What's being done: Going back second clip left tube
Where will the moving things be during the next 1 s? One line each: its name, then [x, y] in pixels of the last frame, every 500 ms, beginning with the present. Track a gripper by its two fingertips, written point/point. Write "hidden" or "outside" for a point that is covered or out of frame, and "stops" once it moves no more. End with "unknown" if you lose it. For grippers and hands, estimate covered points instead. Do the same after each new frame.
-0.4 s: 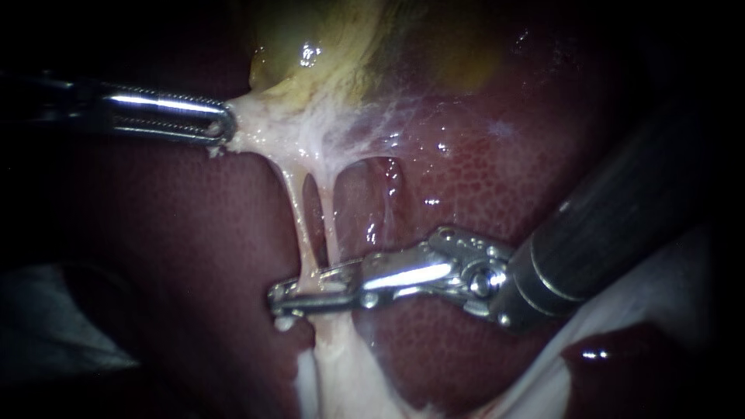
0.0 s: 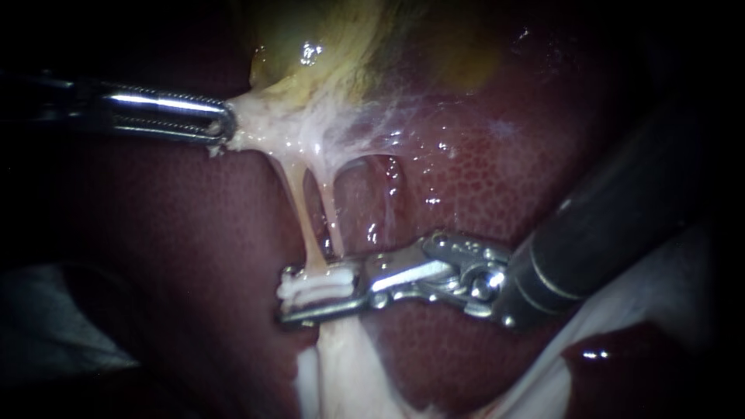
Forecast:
right gripper: [285, 272]/[279, 320] [326, 233]/[320, 296] [417, 207]/[413, 277]

